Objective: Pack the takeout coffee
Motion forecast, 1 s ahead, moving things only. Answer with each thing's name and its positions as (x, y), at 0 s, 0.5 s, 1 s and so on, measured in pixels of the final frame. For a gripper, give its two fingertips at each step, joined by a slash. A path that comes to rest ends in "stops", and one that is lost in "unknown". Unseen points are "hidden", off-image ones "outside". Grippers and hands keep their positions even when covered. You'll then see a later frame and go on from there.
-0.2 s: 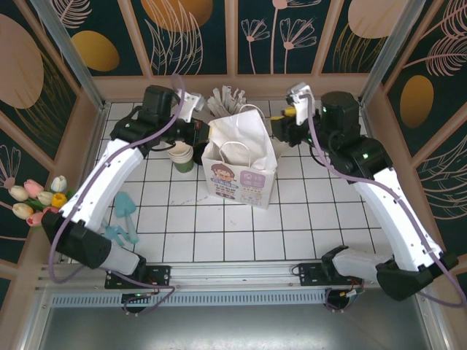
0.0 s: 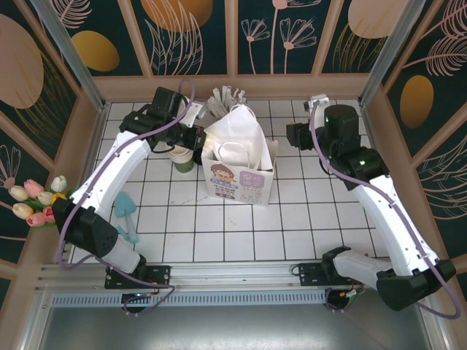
robot's left gripper: (204, 140)/(204, 140) (182, 115)/(205, 128) (118, 140)/(148, 134)
robot's right gripper: (291, 126)/(309, 121) (314, 156)/(342, 160) (327, 160)/(350, 169)

